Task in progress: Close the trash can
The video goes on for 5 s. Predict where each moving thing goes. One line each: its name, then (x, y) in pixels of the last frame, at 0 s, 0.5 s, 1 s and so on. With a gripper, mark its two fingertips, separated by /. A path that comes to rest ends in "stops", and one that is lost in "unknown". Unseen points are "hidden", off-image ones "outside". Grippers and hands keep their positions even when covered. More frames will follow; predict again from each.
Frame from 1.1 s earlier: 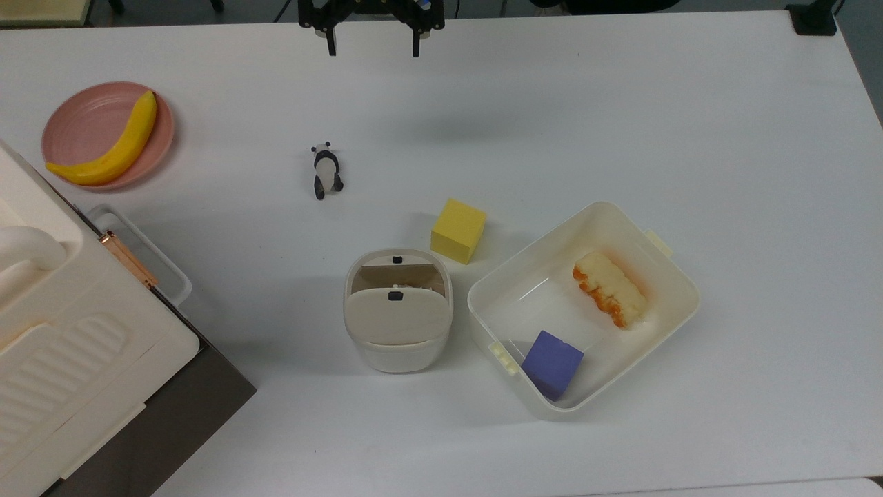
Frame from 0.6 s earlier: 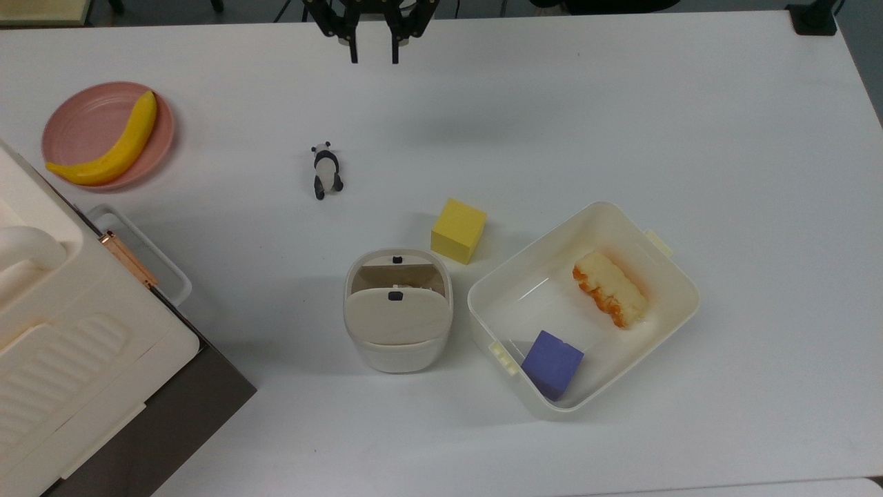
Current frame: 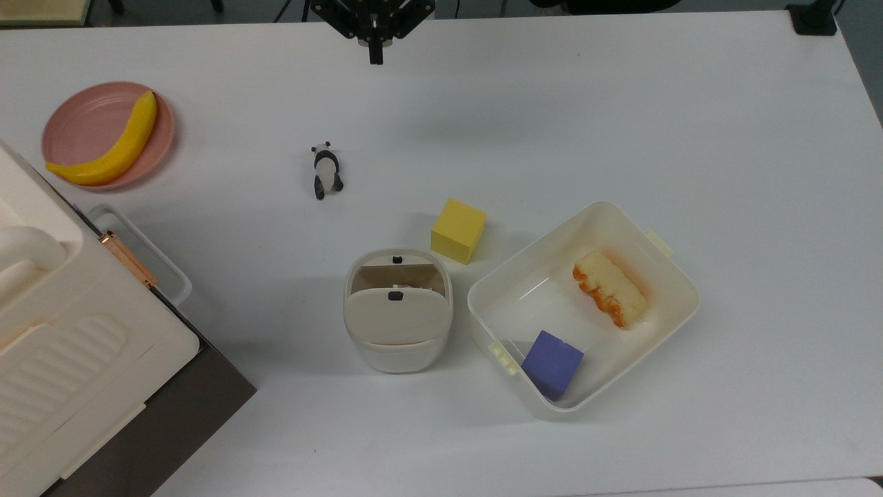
white trash can lid: (397, 316) (397, 316) (397, 316) (397, 316) (397, 316) (397, 316) (397, 316) (396, 304) (397, 297) stops
gripper: (378, 61)/(379, 61) (378, 80)/(378, 80) (379, 138)/(379, 138) (379, 207)/(380, 207) (384, 272)/(384, 272) (400, 313)/(401, 313) (392, 310)/(393, 310) (383, 295)/(384, 295) (385, 275)/(386, 275) (389, 279)/(390, 279) (395, 247)/(396, 247)

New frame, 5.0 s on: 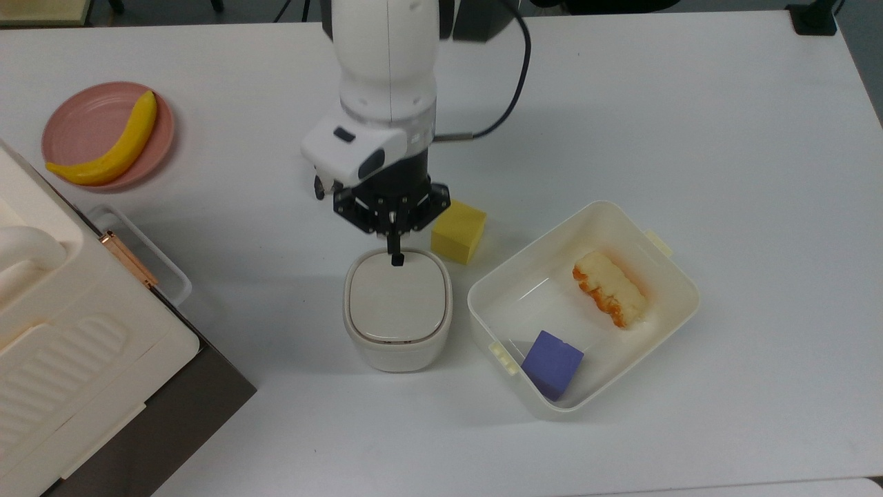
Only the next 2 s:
gripper: (394, 253)/(396, 253) (390, 155)/(395, 155) (365, 96)/(385, 96) (331, 76)/(408, 77) (319, 68)/(397, 71)

